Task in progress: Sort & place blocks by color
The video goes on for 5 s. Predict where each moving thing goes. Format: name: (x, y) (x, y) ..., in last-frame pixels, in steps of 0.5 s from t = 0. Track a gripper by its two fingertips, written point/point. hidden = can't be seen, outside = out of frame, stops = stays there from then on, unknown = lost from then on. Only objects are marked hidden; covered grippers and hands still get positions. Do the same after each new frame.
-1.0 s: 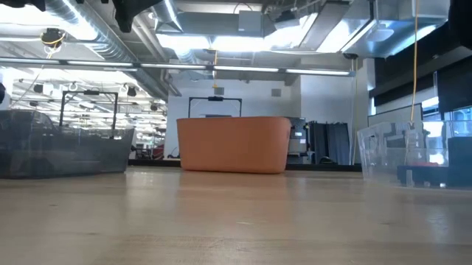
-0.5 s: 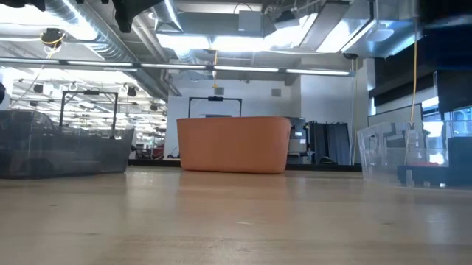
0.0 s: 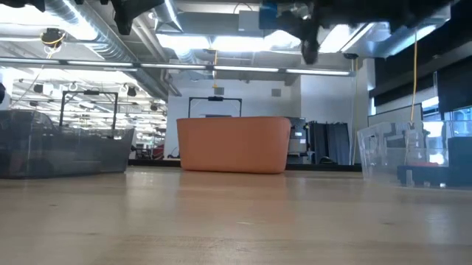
blue block: (269, 14) (265, 7) (376, 67) (417, 120) (420, 161) (423, 176) stops
blue block: (462, 161) (462, 161) (462, 161) (460, 170) (459, 177) stops
robot's left gripper: outside outside outside outside (165, 0)/outside (165, 0)/outside (165, 0)/outside outside outside (107, 1)/(107, 1) (119, 49)/(119, 49)
robot's right gripper: (264, 7)/(264, 25) outside/(256, 13) (310, 45)/(311, 57) (415, 135)/(420, 137) (408, 143)/(422, 145) (278, 31)/(285, 68) outside outside stops

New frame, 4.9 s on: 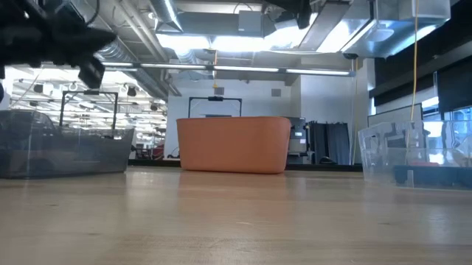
robot's left gripper: (116, 32)/(116, 32) (124, 70)/(124, 70) stops
robot's right gripper: outside outside outside outside outside (397, 17)/(396, 17) (372, 58)/(372, 58) (373, 65)/(373, 66) stops

